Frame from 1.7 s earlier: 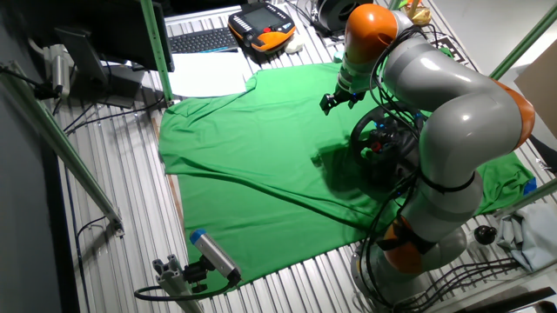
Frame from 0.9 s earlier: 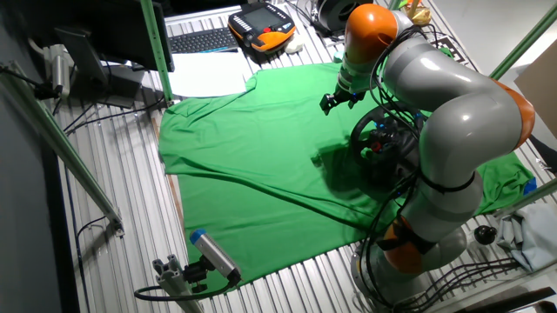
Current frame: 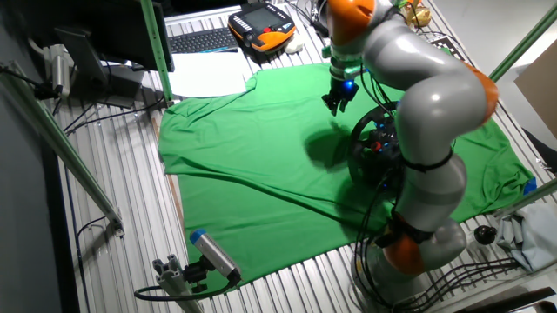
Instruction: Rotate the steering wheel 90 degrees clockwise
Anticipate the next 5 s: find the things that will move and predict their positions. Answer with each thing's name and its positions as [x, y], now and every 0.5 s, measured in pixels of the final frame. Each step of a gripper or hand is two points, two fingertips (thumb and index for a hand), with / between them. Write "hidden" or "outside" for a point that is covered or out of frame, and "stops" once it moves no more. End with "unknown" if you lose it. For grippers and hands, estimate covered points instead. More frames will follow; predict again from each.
gripper: [335, 113]/[342, 109] [339, 111]/[339, 111] [339, 111]/[339, 111] [339, 111]/[339, 111] [339, 111]/[339, 111] [339, 111]/[339, 111] [339, 111]/[339, 111] [339, 111]/[339, 111] [339, 111]/[339, 111] [351, 103]/[351, 103] [363, 100]/[363, 100]

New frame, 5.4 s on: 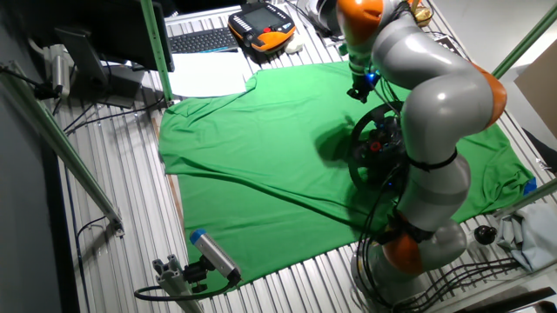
gripper: [364, 100]/[364, 100] [364, 100]/[364, 100] [365, 99]/[365, 99] [371, 97]/[374, 94] [375, 98]/[380, 93] [375, 99]/[381, 93] [373, 100]/[382, 91] [373, 99]/[382, 92] [375, 98]/[381, 94] stops

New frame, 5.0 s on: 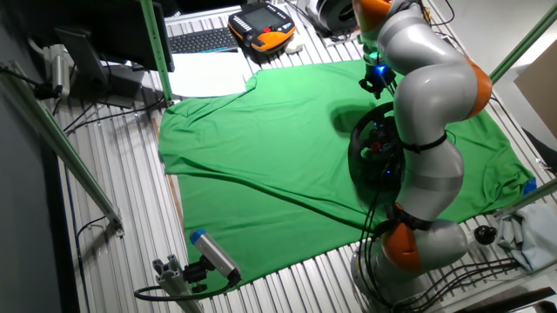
gripper: [378, 96]/[378, 96] [380, 97]/[384, 95] [383, 101]/[395, 96] [389, 104]/[402, 98] [391, 104]/[402, 98] [392, 105]/[402, 97] [392, 106]/[403, 98] [394, 107]/[402, 100] stops

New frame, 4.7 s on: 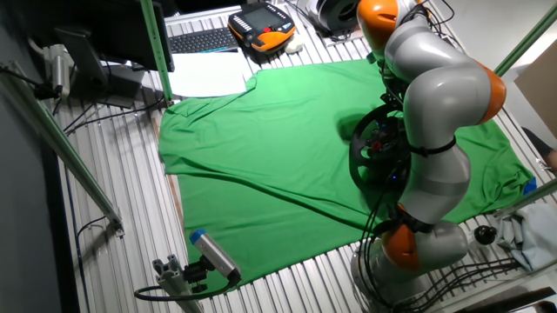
human hand: outside outside outside outside [524, 130]/[533, 121] [539, 123]/[543, 109] outside outside outside outside outside

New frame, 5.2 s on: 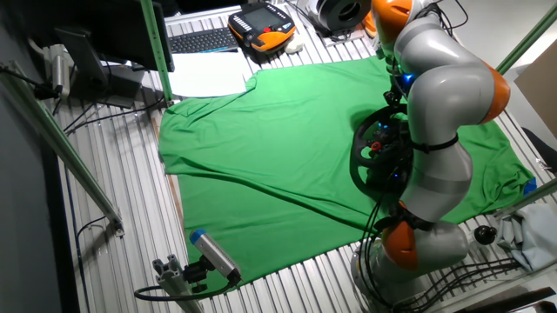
human hand: outside outside [509, 142]/[510, 123] [520, 131]/[523, 116] outside outside outside outside outside outside outside
gripper: [398, 109]/[408, 103] [394, 108]/[405, 102] [389, 103]/[398, 98] [400, 101]/[400, 100] [405, 104]/[405, 104] [409, 107]/[409, 107] [411, 111]/[411, 110] stops

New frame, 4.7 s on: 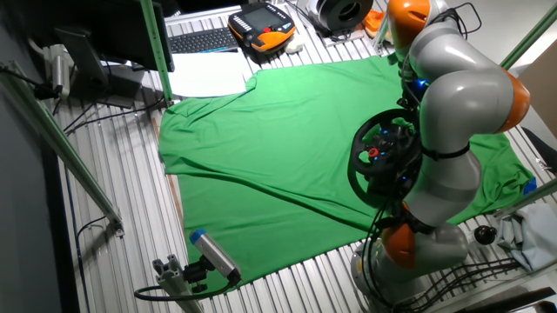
human hand: outside outside outside outside outside outside [517, 170]/[510, 157] [514, 174]/[504, 163] [512, 177]/[499, 168] stops
gripper: [412, 113]/[412, 112] [412, 112]/[412, 112] [412, 112]/[412, 112] [414, 113]/[414, 113] [415, 115]/[415, 115] [417, 119]/[417, 119] [421, 116]/[422, 115] [417, 115]/[424, 113] [416, 115]/[425, 112] [419, 114]/[422, 113] [420, 113]/[420, 113]

